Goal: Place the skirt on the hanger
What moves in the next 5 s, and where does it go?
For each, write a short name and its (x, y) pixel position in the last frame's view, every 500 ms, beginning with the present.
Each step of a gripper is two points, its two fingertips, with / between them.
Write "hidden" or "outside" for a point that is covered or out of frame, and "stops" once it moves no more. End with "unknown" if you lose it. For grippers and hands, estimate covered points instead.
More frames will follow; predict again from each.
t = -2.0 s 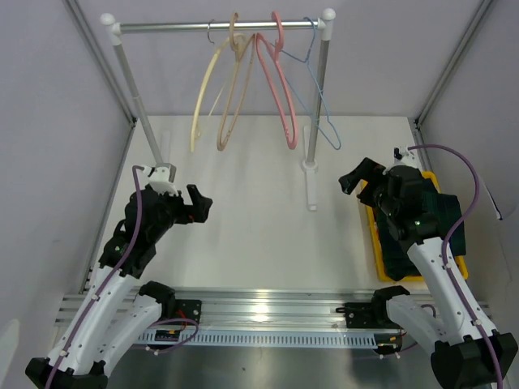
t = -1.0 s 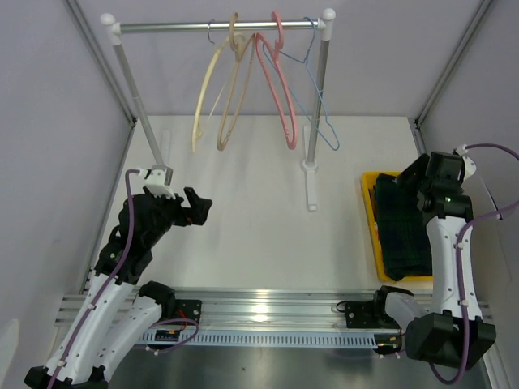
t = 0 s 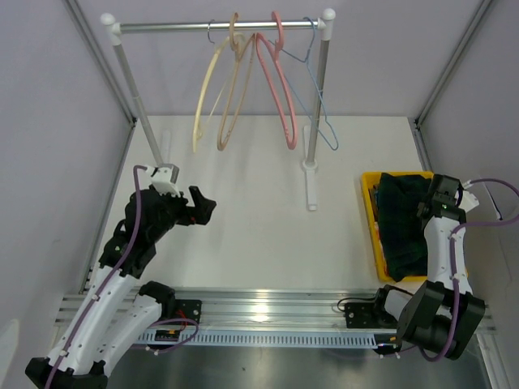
dark green plaid skirt: (414, 225) (411, 218) (346, 212) (302, 238) (301, 239) stops
robot's left gripper: (189, 200)/(214, 202) (188, 197)/(214, 199) (188, 196)/(214, 199) (193, 198)/(217, 200) (209, 217)/(230, 214) (231, 215)/(252, 215) (240, 210)/(263, 212) (233, 211)/(257, 213) (228, 221)/(252, 222) (233, 229)/(254, 232) (238, 232)/(256, 234)
robot's right gripper: (420, 223)/(423, 226) (412, 180)/(412, 180) (344, 163)/(344, 163) (280, 213)/(280, 213) (246, 226)/(270, 222) (289, 199)/(312, 201) (298, 211)/(309, 212) (269, 230)/(273, 230) (258, 233)/(266, 231) (258, 233)/(263, 232) (258, 231)/(261, 231)

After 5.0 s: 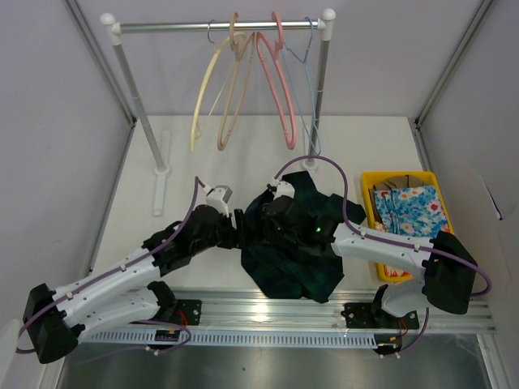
dark green plaid skirt: (297, 239) (297, 239) (295, 239) (291, 242) (289, 246) (289, 246) (290, 246) (282, 231) (269, 193) (264, 176) (263, 195)
cream hanger with metal hook: (212, 88) (212, 88) (212, 88) (211, 88) (212, 88) (214, 88) (217, 88) (217, 89) (219, 89) (223, 89) (225, 88)
robot's left gripper: (238, 232)/(256, 234) (248, 231)/(252, 231) (245, 235)/(245, 235) (232, 266)/(232, 266) (231, 276)/(231, 276) (231, 276)/(231, 276) (230, 272)/(230, 272) (224, 219)/(224, 219) (203, 154)/(203, 154) (205, 160)/(205, 160) (214, 230)/(214, 230)
robot's right gripper: (258, 231)/(261, 231) (259, 230)/(261, 230) (273, 214)/(284, 215) (288, 201)/(307, 204) (278, 183)/(301, 185) (278, 178)/(296, 179) (295, 184)/(295, 184) (313, 179)/(313, 179) (330, 148)/(330, 148) (332, 151)/(332, 151) (329, 224)/(329, 224)

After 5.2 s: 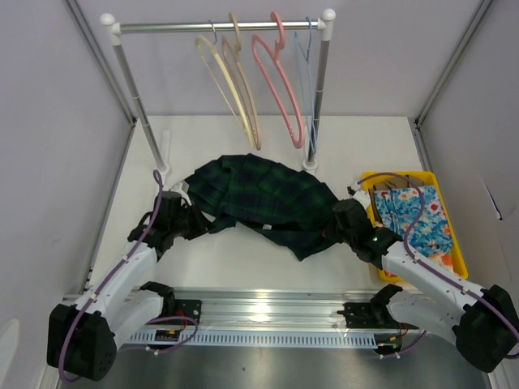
cream hanger with metal hook: (225, 88) (226, 87) (226, 86) (226, 86) (225, 87) (223, 88) (220, 88) (215, 87) (213, 85) (211, 85) (205, 94)
robot's left gripper: (212, 227)/(214, 227) (205, 220)/(220, 216) (202, 168)/(218, 166) (193, 112)/(211, 106) (212, 74)/(231, 66) (218, 75)/(233, 70) (217, 73)/(222, 71) (217, 70)/(220, 69) (214, 65)/(217, 64) (213, 62)/(216, 61) (210, 59)/(213, 59)
robot's right gripper: (323, 226)/(323, 226) (309, 234)/(315, 236) (304, 234)/(318, 237) (302, 231)/(320, 234) (302, 226)/(320, 229) (304, 225)/(322, 228) stops

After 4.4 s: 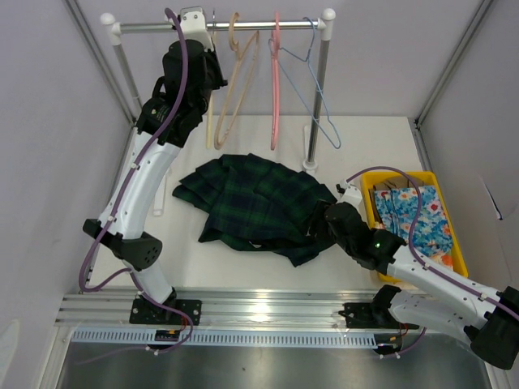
cream hanger with metal hook: (212, 83) (206, 93) (200, 102) (193, 123) (189, 167) (196, 200) (205, 218) (218, 236) (225, 244) (228, 241) (233, 235)
robot's left gripper: (213, 62)/(216, 62) (211, 60)/(214, 60) (199, 66)/(202, 66) (197, 100)/(200, 100) (191, 149)/(194, 148) (194, 190)/(196, 190) (205, 207)/(207, 208) (216, 231)/(218, 233) (222, 239)/(223, 241) (229, 231)/(230, 233) (234, 223)/(235, 225)
robot's right gripper: (304, 222)/(323, 226) (304, 222)/(322, 225) (304, 221)/(322, 224) (303, 221)/(321, 224) (301, 224)/(319, 227) (304, 240)/(322, 242) (310, 245)/(318, 246) (314, 238)/(315, 238) (316, 232)/(316, 232) (318, 232)/(319, 232) (323, 234)/(323, 234)

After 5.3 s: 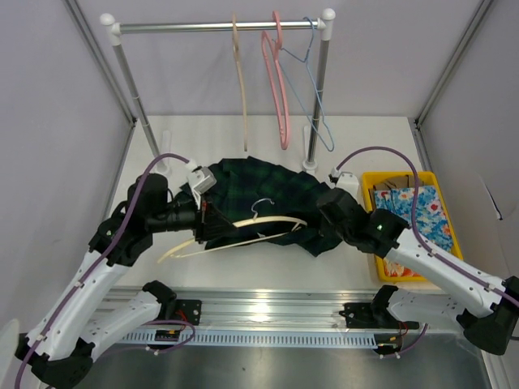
dark green plaid skirt: (264, 205) (265, 207) (266, 208) (267, 211) (268, 213) stops
cream hanger with metal hook: (235, 233) (247, 228) (242, 225) (259, 223) (269, 221) (274, 220) (279, 220) (282, 220) stops
robot's left gripper: (237, 226)/(238, 228) (246, 223)/(246, 225) (243, 221)/(244, 223) (257, 221)/(258, 223) (264, 218)/(265, 220) (266, 217)/(267, 218) (269, 217)/(270, 218) (271, 216)/(272, 217) stops
robot's right gripper: (321, 221)/(322, 221) (315, 206)/(315, 206) (311, 198)/(311, 198) (306, 203)/(307, 203) (304, 213)/(308, 212) (299, 219)/(312, 215) (290, 214)/(305, 208) (281, 212)/(298, 207) (281, 204)/(296, 201) (281, 203)/(292, 202) (286, 205)/(288, 204)

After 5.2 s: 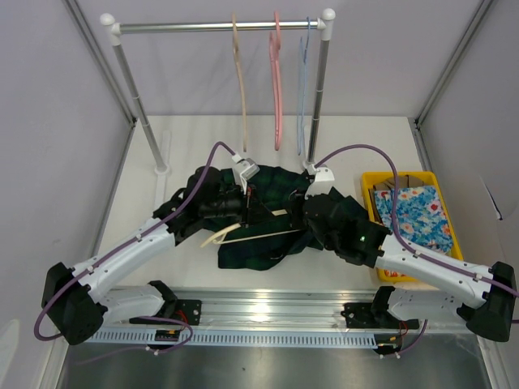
cream hanger with metal hook: (286, 220) (293, 224) (299, 212) (302, 202) stops
robot's left gripper: (273, 216)/(274, 217) (242, 200)/(256, 207) (211, 218)/(222, 216) (218, 247)/(228, 246) (225, 259)/(239, 261) (229, 256)/(245, 262) (233, 256)/(248, 264) (229, 256)/(245, 264) (231, 254)/(243, 261) (231, 252)/(242, 259) (227, 254)/(242, 263)
robot's right gripper: (287, 204)/(289, 204) (294, 207)/(295, 207) (302, 197)/(303, 197) (301, 182)/(302, 183) stops

